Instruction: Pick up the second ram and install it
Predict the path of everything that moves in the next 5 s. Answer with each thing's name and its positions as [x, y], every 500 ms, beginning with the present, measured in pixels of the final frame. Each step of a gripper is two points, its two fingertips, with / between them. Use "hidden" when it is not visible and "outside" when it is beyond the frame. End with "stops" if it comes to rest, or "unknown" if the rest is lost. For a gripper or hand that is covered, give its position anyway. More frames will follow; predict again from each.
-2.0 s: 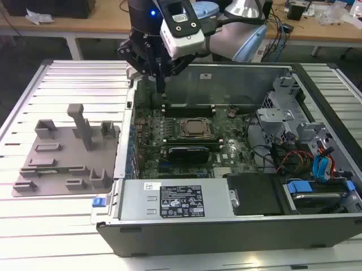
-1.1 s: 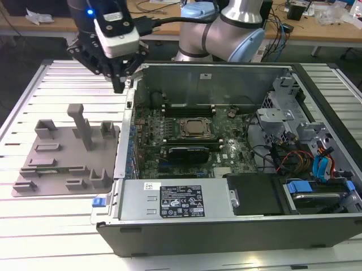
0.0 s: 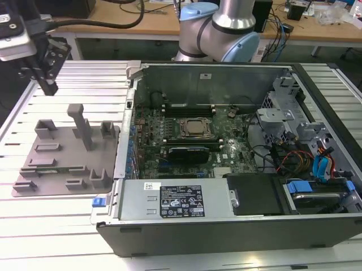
gripper: [53, 93]/[53, 93] [35, 94]/[35, 94] [28, 103]/[28, 103] stops

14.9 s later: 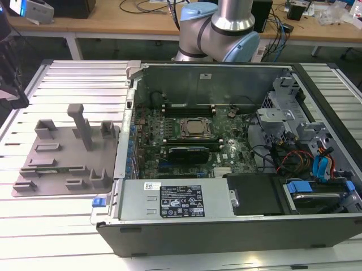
gripper: [18, 106]/[18, 106] [18, 106]/[18, 106] [18, 106]/[18, 106] [19, 106]/[19, 106] [21, 106]/[21, 106] [22, 102]/[19, 109] [22, 108]/[18, 115] [23, 111]/[19, 118] [24, 113]/[20, 120] [25, 115]/[21, 122] [26, 116]/[22, 124]

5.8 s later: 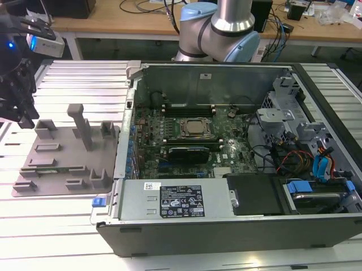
gripper: [28, 120]/[24, 127] [28, 122]/[25, 129] [29, 123]/[26, 130] [30, 125]/[27, 132] [33, 130]/[29, 137] [34, 132]/[31, 139] [35, 135]/[32, 142] [37, 138]/[33, 145] [37, 139]/[34, 146] [38, 141]/[35, 148] [39, 143]/[37, 150]

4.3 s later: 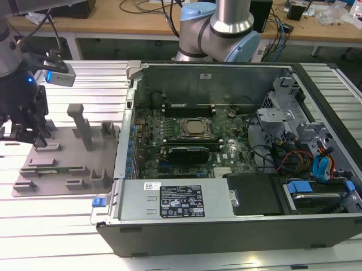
gripper: [38, 140]/[35, 147] [39, 143]/[36, 150] [40, 144]/[37, 151] [41, 146]/[38, 154] [42, 149]/[39, 156] [43, 151]/[41, 158] [45, 153]/[42, 160] [46, 155]/[43, 162] [47, 159]/[45, 165] [47, 163]/[45, 170] [47, 170]/[45, 177]

